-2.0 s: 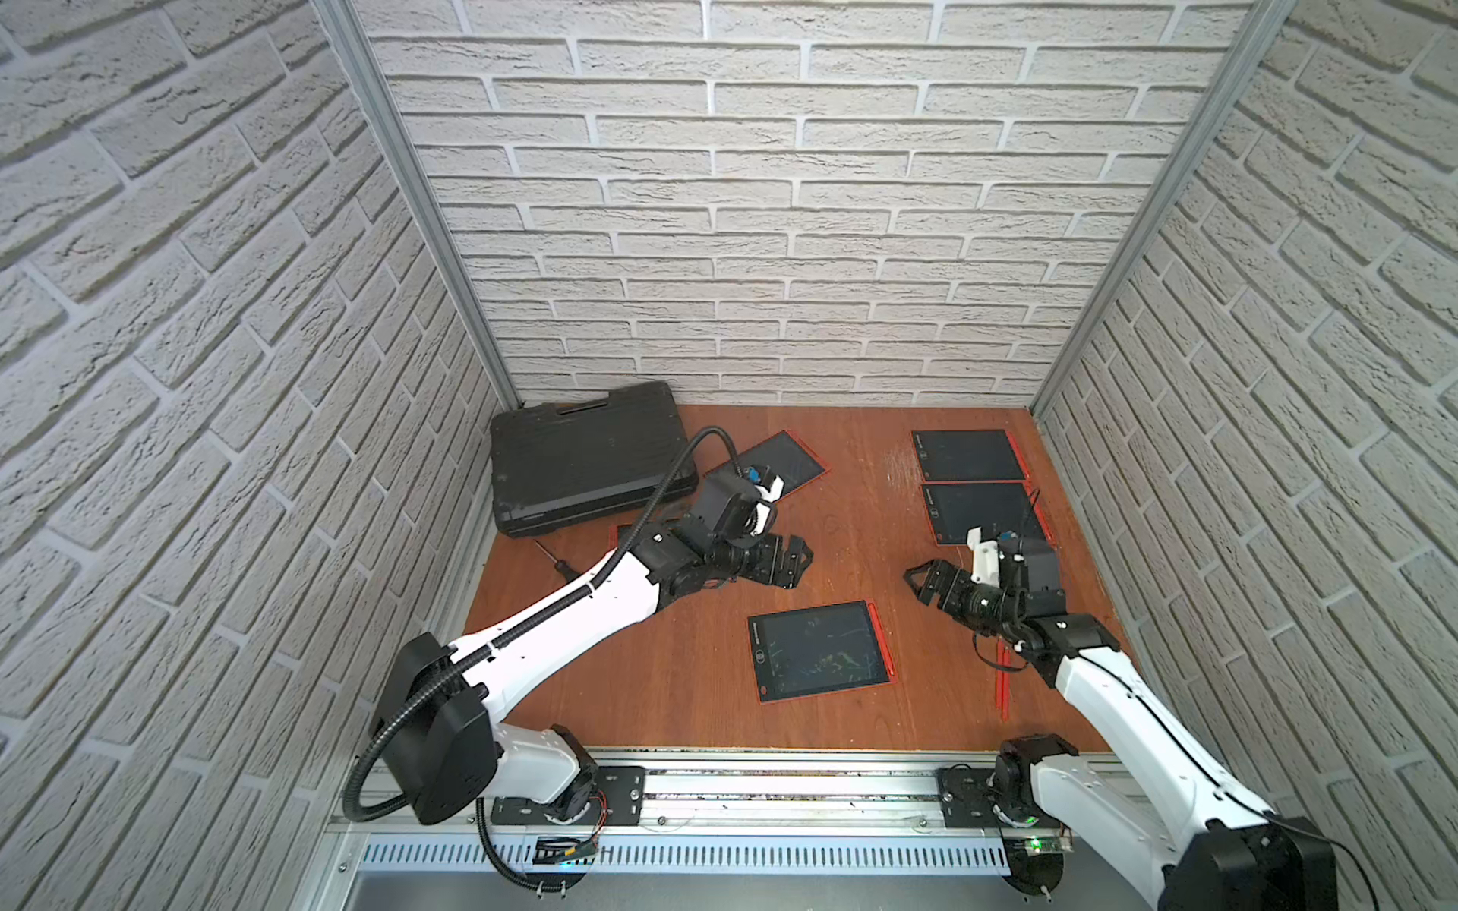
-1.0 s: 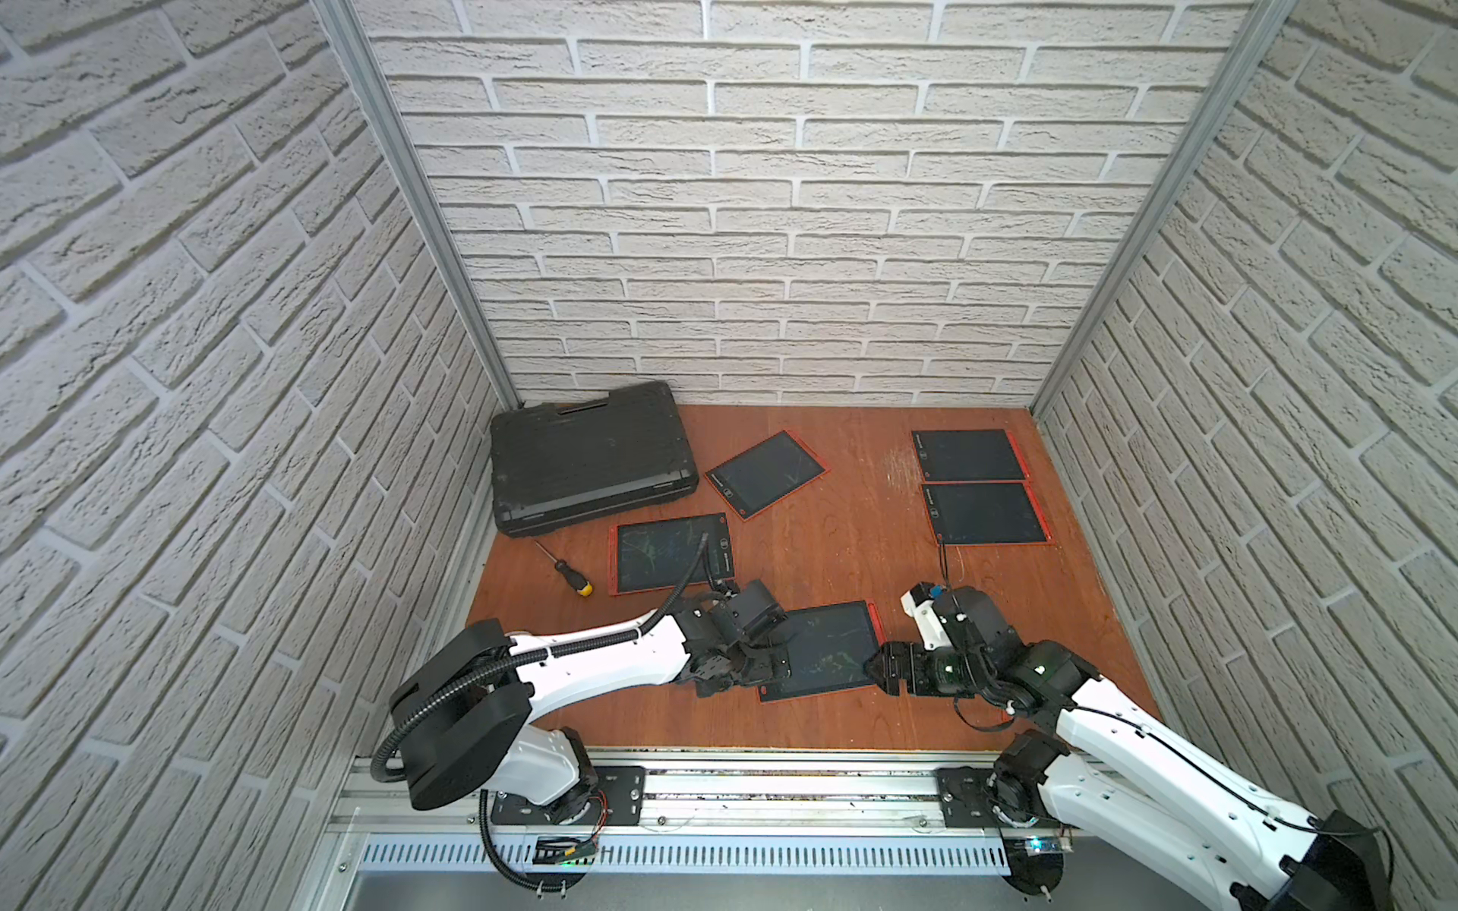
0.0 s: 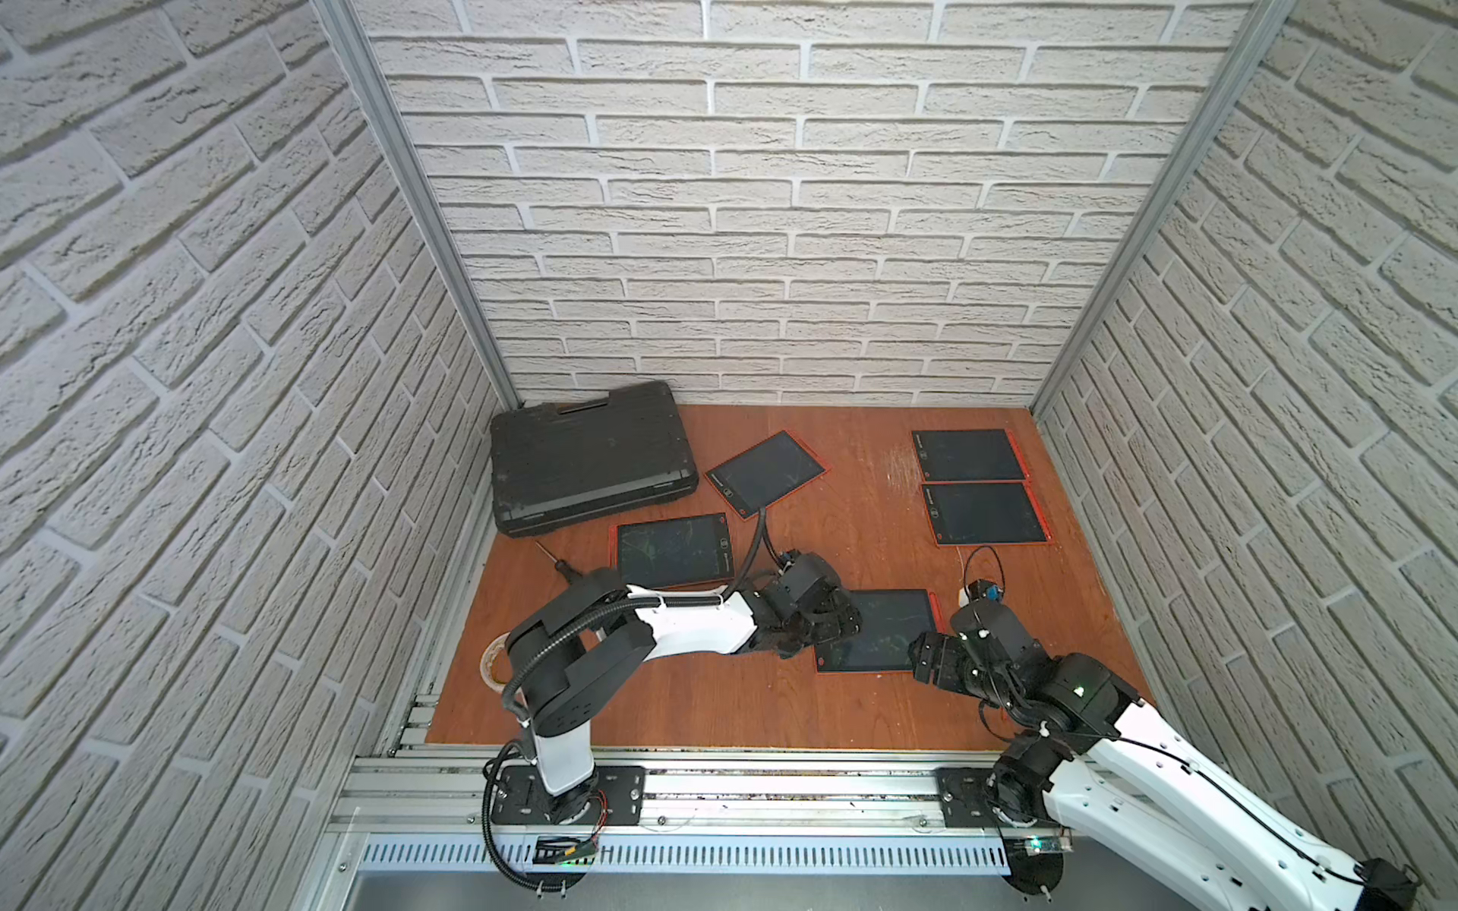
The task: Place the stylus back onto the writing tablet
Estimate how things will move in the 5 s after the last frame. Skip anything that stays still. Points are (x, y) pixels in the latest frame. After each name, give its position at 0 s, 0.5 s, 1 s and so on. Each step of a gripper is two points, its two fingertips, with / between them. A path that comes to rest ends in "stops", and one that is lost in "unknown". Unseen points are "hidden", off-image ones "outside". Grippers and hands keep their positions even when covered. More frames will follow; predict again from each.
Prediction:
black writing tablet with red edge: (877, 631) (897, 623) (904, 622) (907, 622) (920, 612) (932, 599) (948, 590) (955, 583) stops
robot's left gripper: (811, 639)/(860, 622) (843, 622)/(890, 604) (831, 621)/(880, 605) (840, 617)/(889, 602) (858, 606)/(907, 591) (870, 596)/(919, 581) (887, 587)/(935, 572) (896, 577)/(942, 561) (837, 563)/(885, 550) (814, 512)/(861, 521) (808, 500)/(853, 518)
robot's right gripper: (910, 650)/(963, 663) (925, 654)/(983, 671) (897, 674)/(954, 692) (887, 658)/(941, 681) (895, 636)/(948, 663) (902, 614)/(954, 642) (909, 606)/(957, 635) (916, 598)/(962, 627) (923, 593)/(968, 624) (917, 602)/(961, 634) (925, 604)/(968, 640)

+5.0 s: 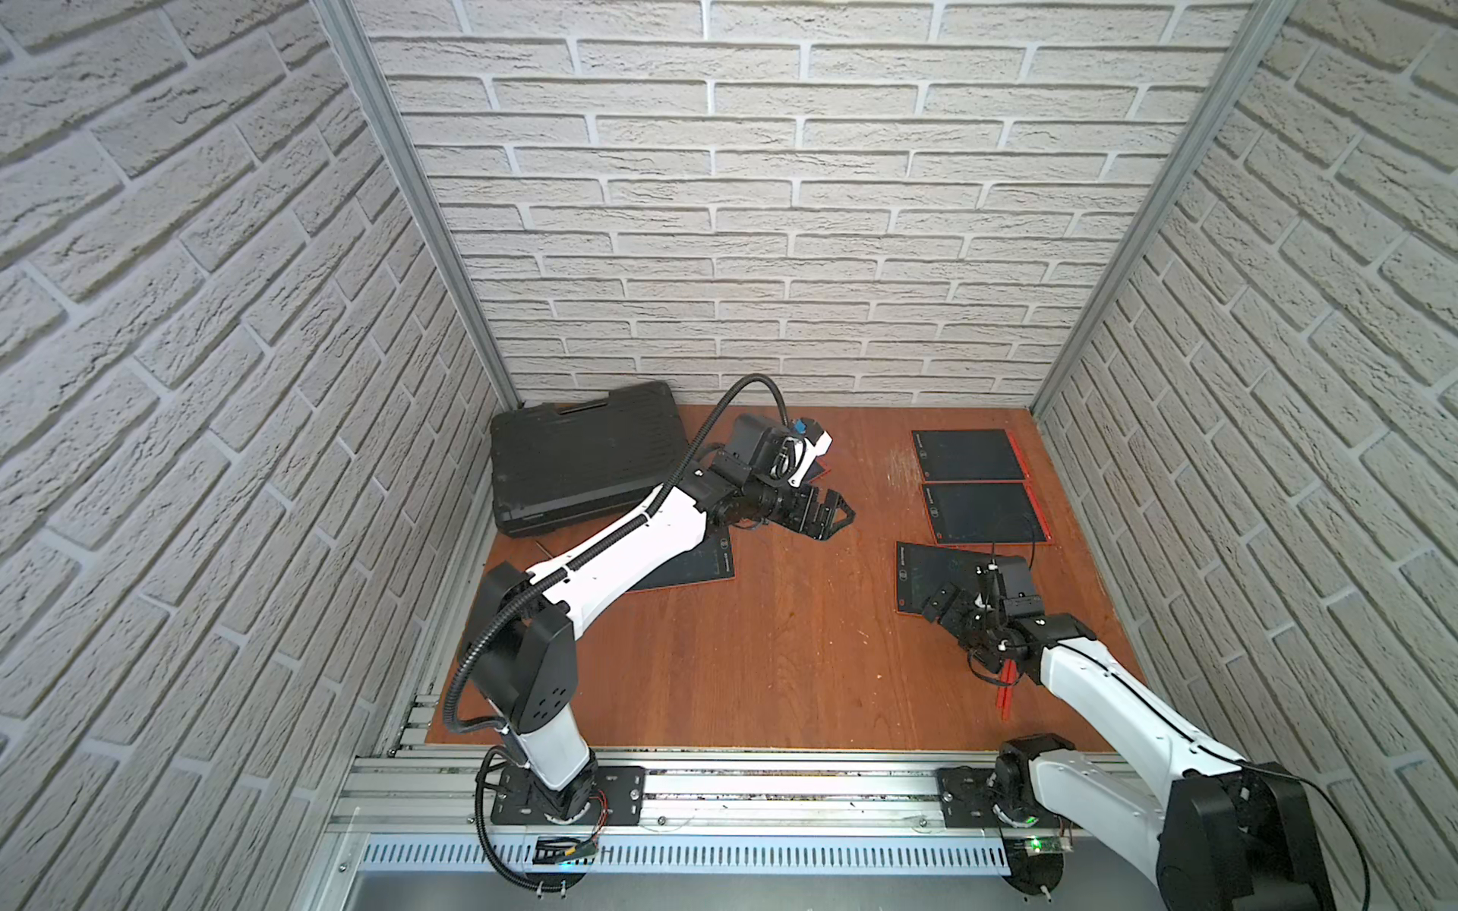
black writing tablet with red edge: (957, 581) (957, 581) (957, 581) (957, 579) (957, 577) (957, 576) (959, 576) (973, 576) (996, 576) stops
robot's left gripper: (808, 500)/(853, 518) (805, 492)/(850, 512) (804, 494)/(849, 513) (802, 493)/(847, 512) (800, 496)/(846, 514) (794, 493)/(839, 509) (791, 486)/(837, 503) (790, 486)/(836, 503) (789, 485)/(835, 502) (784, 484)/(831, 501) (756, 484)/(808, 492)
robot's right gripper: (925, 604)/(968, 640) (945, 590)/(981, 629) (950, 570)/(983, 609) (936, 595)/(974, 636) (946, 578)/(986, 618) (915, 567)/(957, 596) (844, 571)/(890, 586) (850, 576)/(900, 588) (880, 576)/(932, 589) (869, 564)/(917, 575) (870, 575)/(919, 578)

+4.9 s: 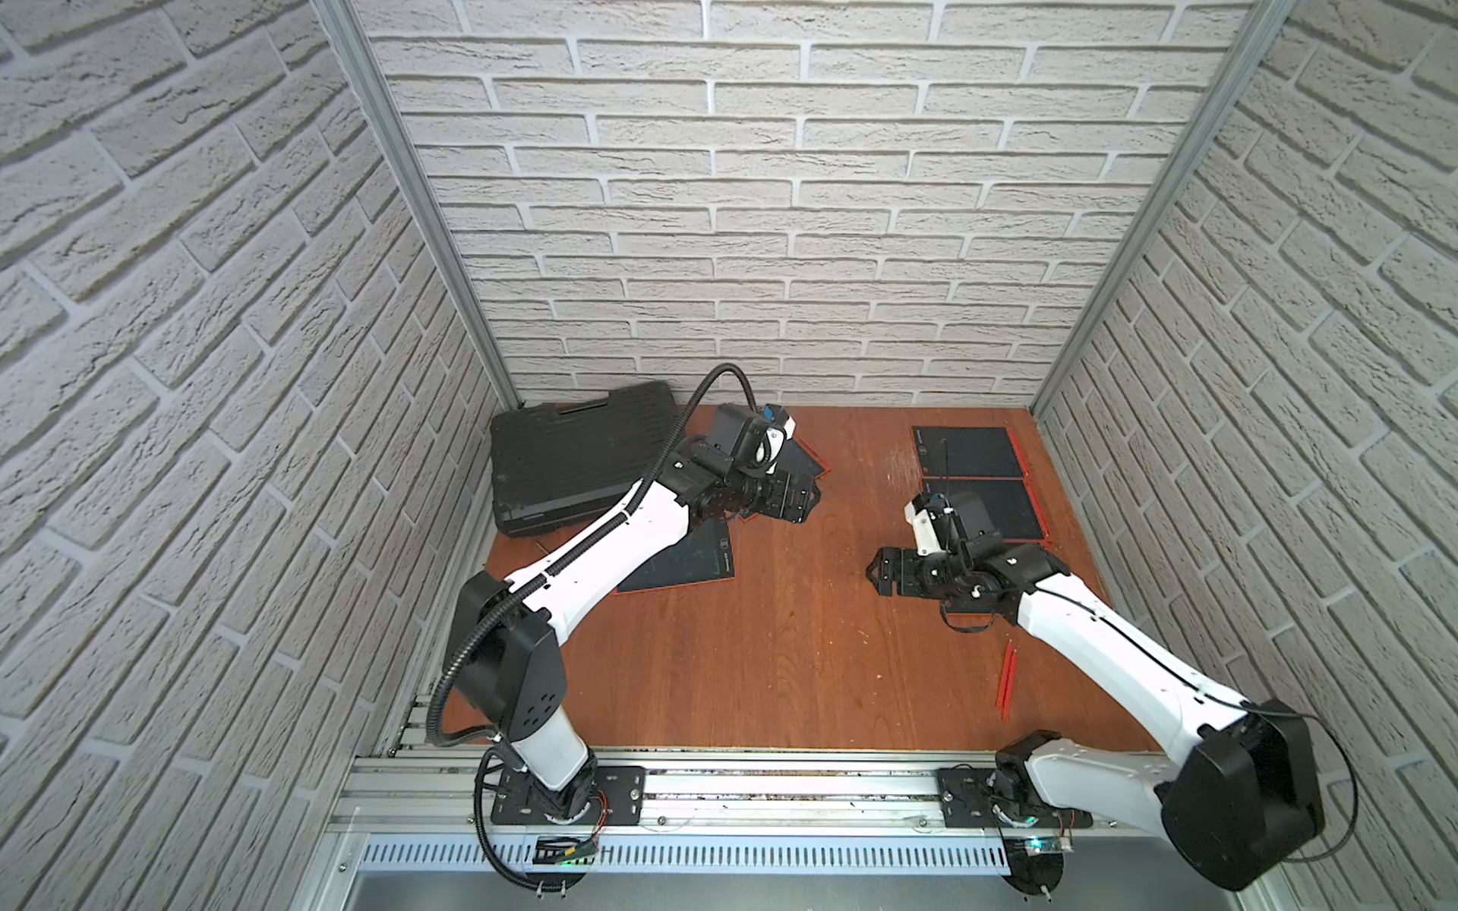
black writing tablet with red edge: (765, 471) (765, 471) (765, 471) (765, 471) (765, 471) (767, 472) (776, 481) (794, 498) (806, 527) (807, 569) (804, 574)
robot's left gripper: (765, 483)/(816, 496) (725, 487)/(777, 486) (716, 481)/(765, 476) (728, 449)/(773, 441) (716, 451)/(756, 432) (727, 454)/(765, 434) (762, 452)/(798, 431) (797, 466)/(833, 448) (806, 493)/(846, 478) (827, 529)/(869, 517) (816, 518)/(864, 520)
robot's right gripper: (867, 573)/(916, 577) (878, 593)/(927, 593) (890, 609)/(938, 610) (890, 616)/(936, 619) (889, 624)/(935, 627) (889, 623)/(935, 627) (894, 627)/(941, 631) (914, 628)/(964, 637) (931, 621)/(984, 636) (954, 627)/(1013, 653) (989, 630)/(1034, 659)

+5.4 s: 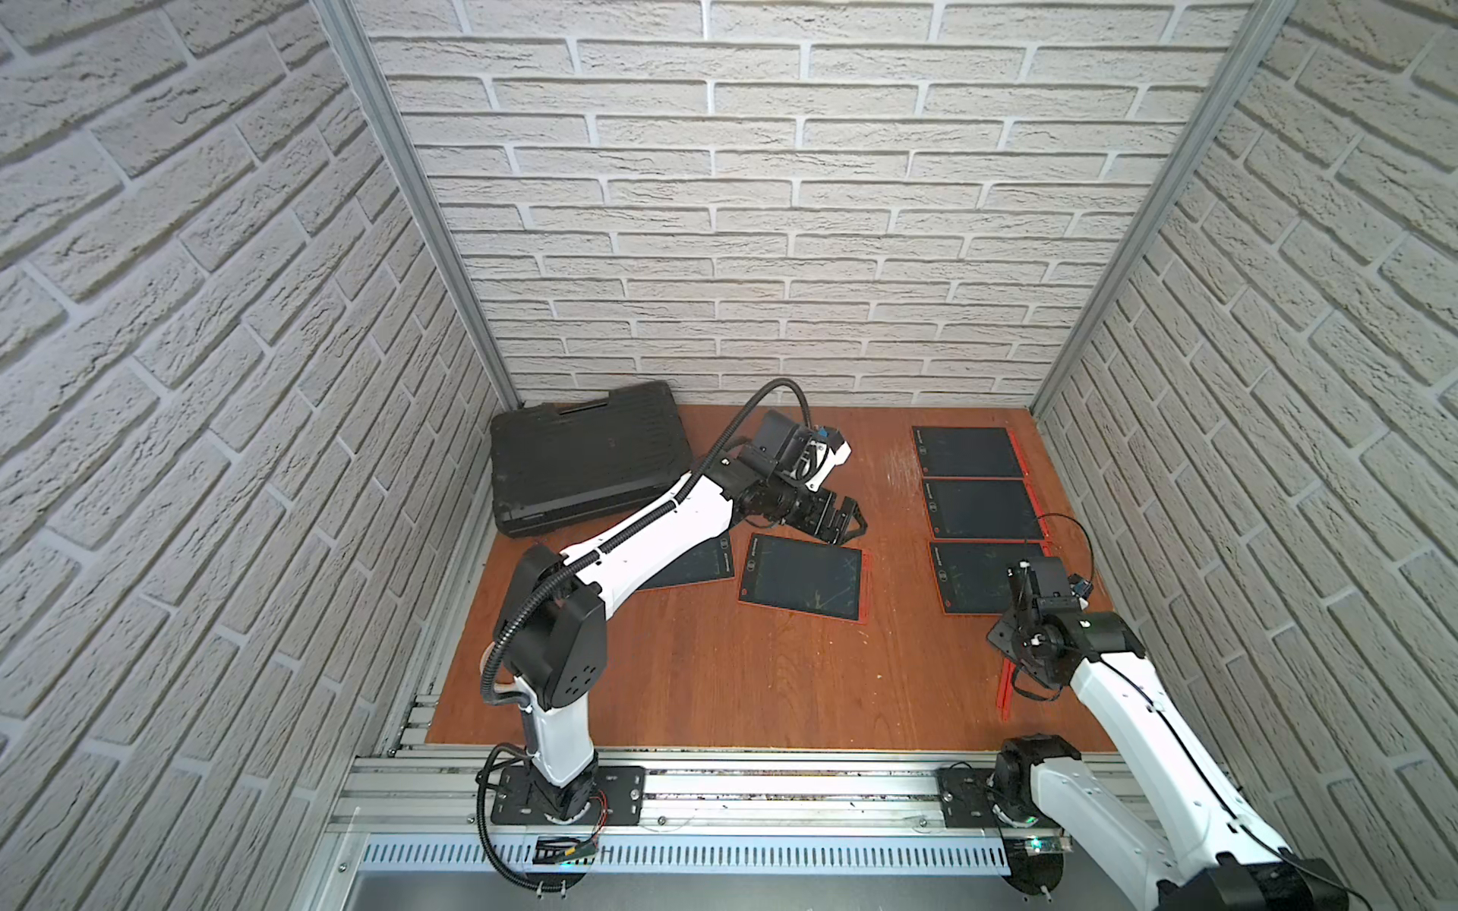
red stylus: (1002, 676) (1002, 676) (1002, 676) (980, 679) (925, 686) (870, 692) (865, 693) stops
robot's left gripper: (821, 512)/(865, 531) (807, 510)/(852, 535) (800, 506)/(847, 530) (790, 499)/(837, 520) (789, 498)/(836, 519) (785, 498)/(833, 518) (781, 497)/(829, 517) (766, 511)/(817, 529) (773, 580)/(828, 602) (818, 641)/(859, 661) (845, 661)/(872, 673)
robot's right gripper: (1006, 636)/(1035, 658) (1007, 643)/(1025, 659) (999, 647)/(1012, 659) (978, 643)/(987, 652) (934, 647)/(942, 653) (860, 644)/(868, 647) (841, 626)/(850, 629) (865, 630)/(888, 627) (908, 647)/(956, 621) (948, 695)/(994, 661) (943, 705)/(988, 671)

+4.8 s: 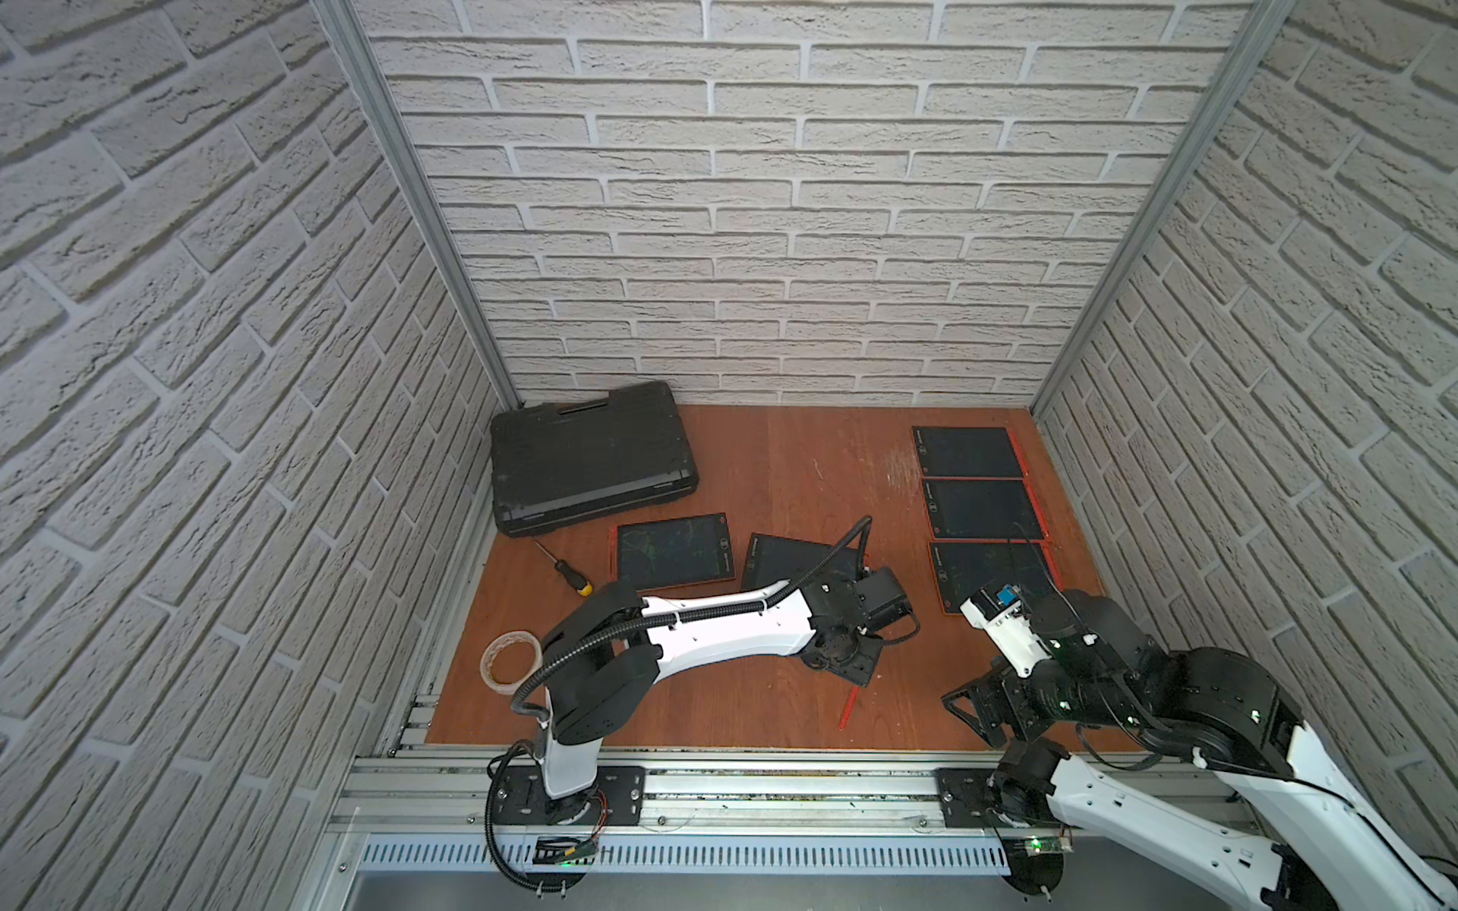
red stylus: (854, 695) (854, 695) (854, 695) (854, 695) (850, 690) (850, 688) (845, 675) (841, 660) (845, 633) (848, 614) (852, 604)
robot's left gripper: (835, 655)/(866, 668) (847, 669)/(868, 679) (841, 680)/(863, 692) (839, 687)/(857, 697) (843, 690)/(855, 696) (847, 690)/(851, 693) (843, 680)/(847, 682) (837, 657)/(841, 658) (836, 632)/(840, 633) (849, 611)/(854, 612) (848, 603)/(854, 604)
robot's right gripper: (945, 702)/(990, 667) (942, 707)/(986, 672) (944, 705)/(989, 671) (944, 704)/(989, 670) (945, 703)/(990, 669) (945, 703)/(990, 669) (944, 702)/(990, 669) (945, 695)/(992, 665) (941, 665)/(990, 640) stops

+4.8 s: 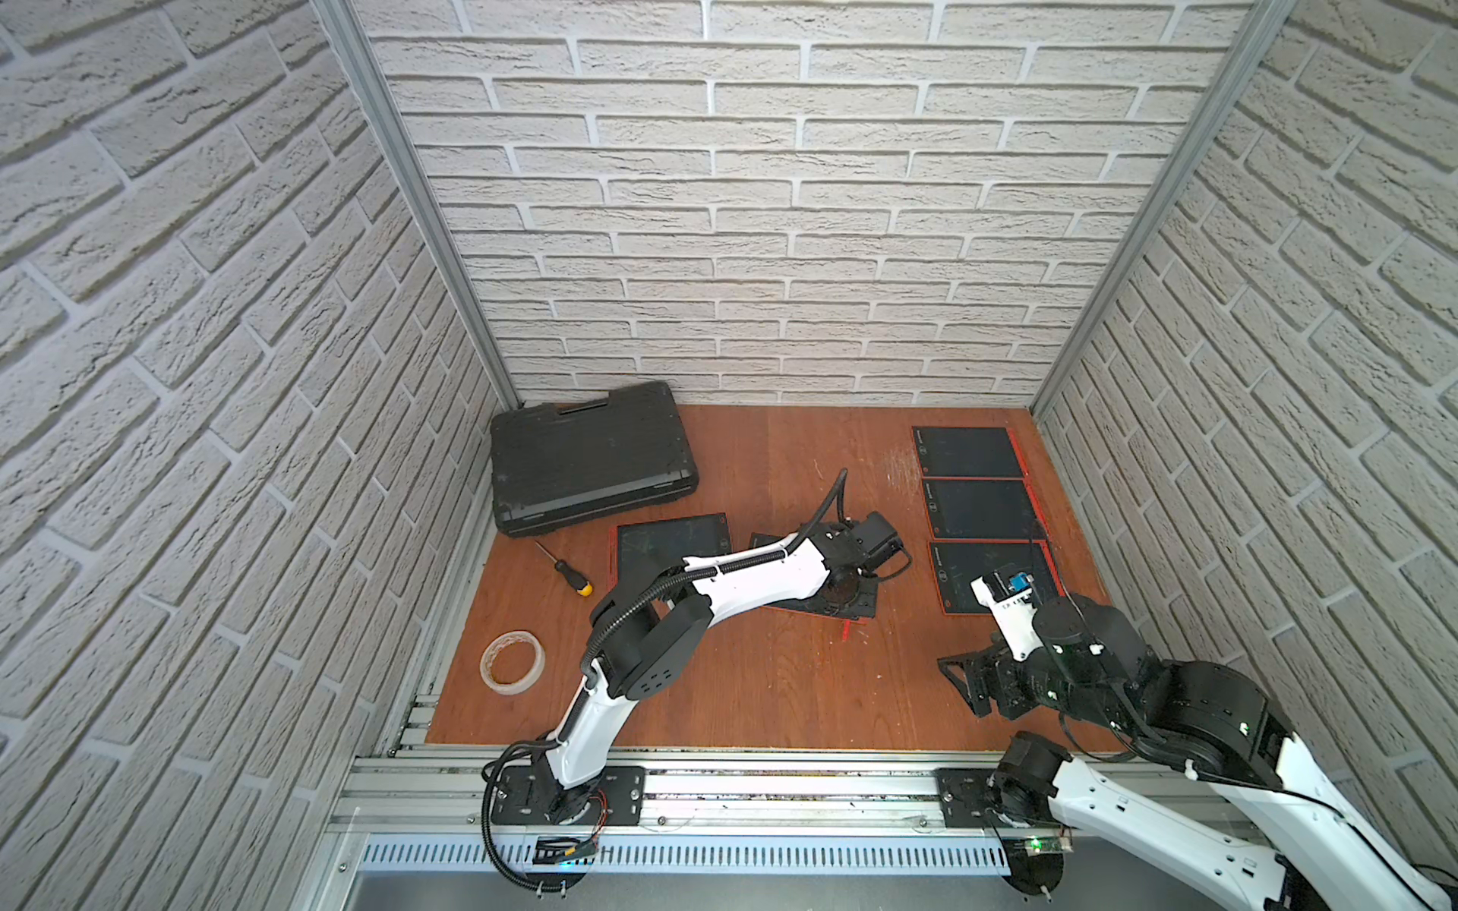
robot's left gripper: (847, 606)/(853, 607) (851, 598)/(857, 598) (851, 594)/(857, 594) (850, 588)/(861, 588) (848, 586)/(866, 585) (838, 563)/(866, 567) (786, 544)/(830, 576) (783, 516)/(826, 550) (765, 502)/(810, 538) stops
robot's right gripper: (939, 663)/(989, 638) (938, 663)/(988, 638) (937, 663)/(987, 638) (936, 663)/(986, 638) (936, 663)/(986, 638) (940, 655)/(990, 635) (895, 603)/(938, 601) (853, 590)/(881, 589) (844, 577)/(857, 577) stops

